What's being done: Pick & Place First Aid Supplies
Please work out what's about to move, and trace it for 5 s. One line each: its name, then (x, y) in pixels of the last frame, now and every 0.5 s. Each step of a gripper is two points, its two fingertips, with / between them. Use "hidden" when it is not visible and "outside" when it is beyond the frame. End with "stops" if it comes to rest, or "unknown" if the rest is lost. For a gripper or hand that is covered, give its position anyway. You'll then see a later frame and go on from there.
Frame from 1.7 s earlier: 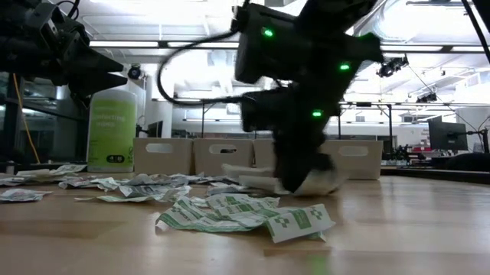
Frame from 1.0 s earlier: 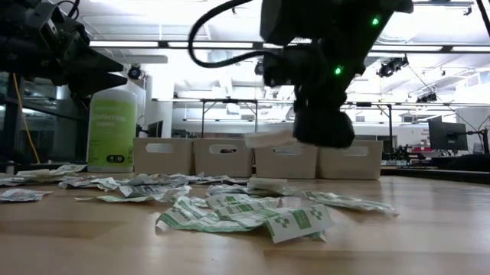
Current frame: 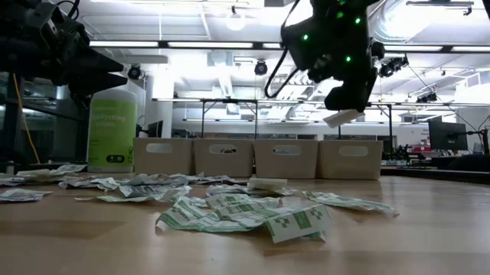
green and white bandage packet: (350, 202) (350, 202) (350, 202) (350, 202) (350, 202) (350, 202) (350, 202) (350, 202) (352, 203) (353, 204) (364, 202)
robot's right gripper: (363, 109)/(363, 109) (366, 125)/(366, 125) (359, 132)/(359, 132) (356, 135)/(359, 130) (346, 114)/(350, 111) (310, 84)/(303, 88) (323, 119)/(310, 120) (335, 168)/(318, 164) (333, 192)/(316, 186) (343, 205)/(327, 200) (347, 210)/(342, 209)

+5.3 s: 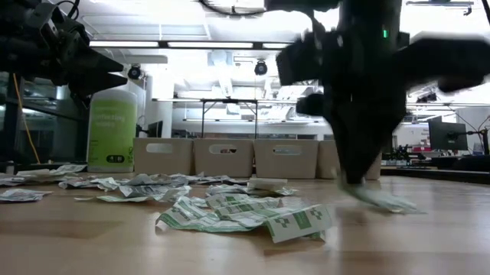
green and white bandage packet: (377, 198) (363, 139) (348, 113) (344, 116) (340, 129) (335, 134) hidden hidden hidden hidden hidden
robot's right gripper: (352, 181)/(351, 181) (361, 117)/(361, 117) (346, 92)/(346, 92) (349, 103)/(349, 102) (338, 120)/(338, 120) (338, 124)/(338, 123) (336, 124)/(338, 122) (330, 123)/(333, 122) (306, 112)/(309, 113) (270, 85)/(273, 88) (269, 113)/(270, 110)

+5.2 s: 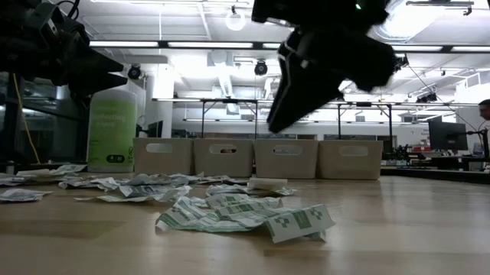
small white packet: (267, 184) (267, 184) (267, 184) (264, 183) (260, 174) (260, 140) (287, 111) hidden hidden hidden hidden
robot's right gripper: (272, 129)/(270, 122) (279, 167)/(273, 154) (271, 183)/(268, 170) (270, 183)/(268, 175) (266, 174)/(266, 174) (261, 130)/(261, 130) (280, 98)/(280, 98) (343, 94)/(343, 94) (358, 113)/(358, 113) (362, 112)/(362, 112) (356, 119)/(356, 119)

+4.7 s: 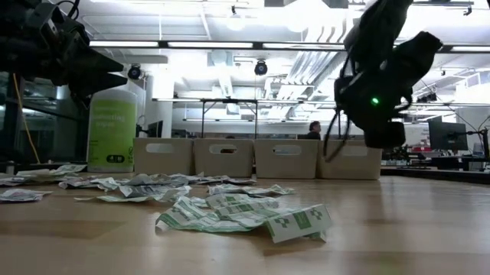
robot's right gripper: (363, 111)/(363, 111) (350, 123)/(350, 123) (343, 141)/(343, 141) (346, 148)/(345, 145) (336, 134)/(333, 122) (308, 90)/(306, 80) (263, 85)/(261, 83) (269, 94)/(270, 98) (273, 134)/(280, 139) (280, 161)/(289, 166) (273, 175)/(283, 179)

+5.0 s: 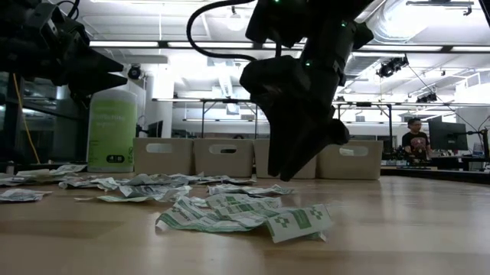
crinkled printed bandage packet: (251, 189) (251, 189) (251, 189) (249, 184) (256, 168) (278, 142) (301, 116) (325, 111) (342, 125) (350, 148) (351, 154)
robot's right gripper: (273, 175)/(283, 179) (265, 186)/(276, 190) (270, 195)/(277, 197) (276, 197)/(276, 197) (267, 149)/(267, 149) (275, 120)/(275, 120) (312, 83)/(312, 83) (338, 95)/(338, 95) (351, 108)/(351, 108) (357, 121)/(360, 118) (329, 122)/(339, 115)

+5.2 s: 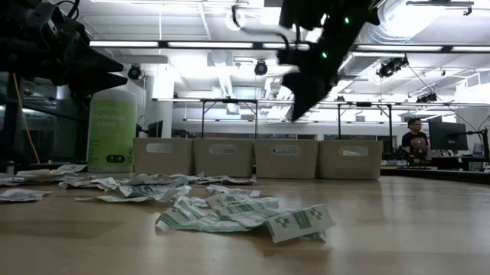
small tan bandage packet: (240, 181) (240, 181) (240, 181) (240, 181) (240, 181) (239, 181) (239, 181) (238, 178) (244, 163) (260, 130) (270, 118)
robot's right gripper: (293, 122)/(299, 118) (265, 125)/(262, 122) (258, 150)/(255, 144) (247, 175)/(243, 166) (254, 184)/(249, 172) (255, 184)/(250, 173) (251, 187)/(248, 180) (251, 185)/(251, 185) (256, 154)/(256, 154) (276, 119)/(276, 119) (285, 108)/(285, 108)

